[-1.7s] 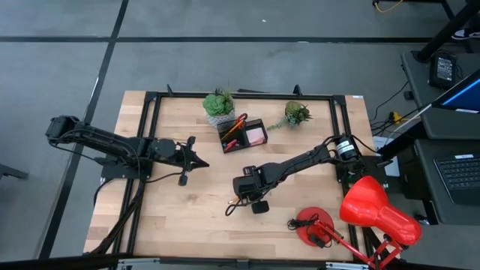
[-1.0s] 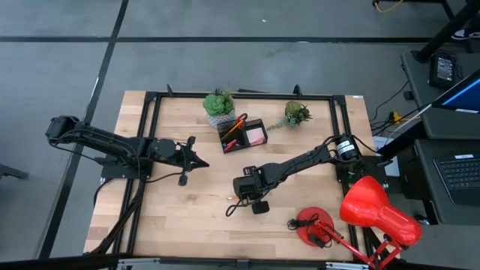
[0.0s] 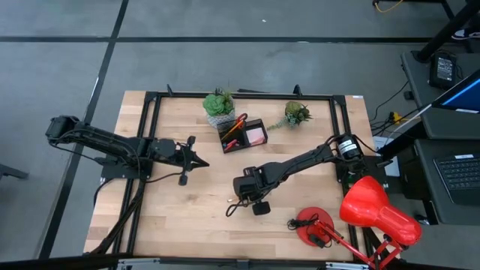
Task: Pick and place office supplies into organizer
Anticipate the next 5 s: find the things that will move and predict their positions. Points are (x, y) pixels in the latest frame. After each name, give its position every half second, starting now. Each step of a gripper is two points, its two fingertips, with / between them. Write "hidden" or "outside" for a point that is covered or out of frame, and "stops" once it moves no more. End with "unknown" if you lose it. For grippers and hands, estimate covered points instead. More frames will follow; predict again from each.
orange pencil: (241, 198) (238, 184) (235, 170) (238, 166) (240, 163) (241, 160) (241, 160) (241, 160) (238, 158) (230, 153) (225, 138)
robot's left gripper: (209, 165)/(209, 165) (210, 162)/(210, 162) (206, 158)/(206, 158) (211, 155)/(210, 161) (222, 152)/(221, 162) (234, 153)/(233, 164) (238, 156)/(236, 167) (238, 155)/(237, 163) (240, 159)/(240, 160) (234, 156)/(234, 157) (230, 138)/(230, 139)
robot's right gripper: (251, 198)/(250, 196) (246, 188)/(246, 186) (243, 171)/(243, 169) (242, 163)/(242, 162) (240, 161)/(240, 160) (240, 161)/(240, 160) (240, 162)/(240, 160) (240, 162)/(240, 160) (240, 162)/(240, 160) (242, 165)/(242, 163) (242, 169)/(242, 168)

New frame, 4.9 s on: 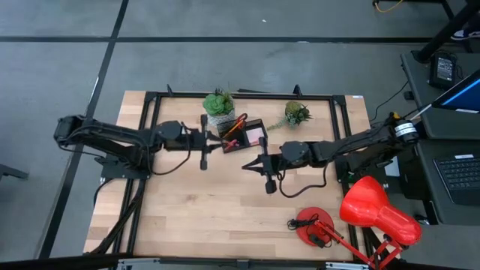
orange pencil: (224, 140) (229, 128) (233, 121) (233, 124) stops
robot's left gripper: (230, 143)/(230, 144) (229, 123)/(229, 124) (232, 117)/(232, 118) (234, 123)/(234, 123) (235, 122)/(236, 126) (225, 116)/(225, 119) (203, 125)/(203, 125) (185, 131)/(185, 131) (189, 138)/(189, 138) stops
robot's right gripper: (242, 168)/(242, 168) (251, 166)/(251, 166) (255, 162)/(255, 162) (255, 162)/(255, 162) (255, 162)/(255, 162) (255, 162)/(255, 162) (258, 152)/(258, 152) (270, 144)/(270, 144) (271, 150)/(271, 150) (288, 145)/(288, 145) (298, 154)/(298, 154)

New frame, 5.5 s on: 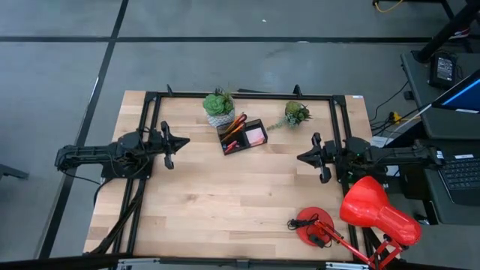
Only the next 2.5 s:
robot's right gripper: (297, 158)/(297, 157) (298, 160)/(298, 159) (304, 167)/(304, 166) stops

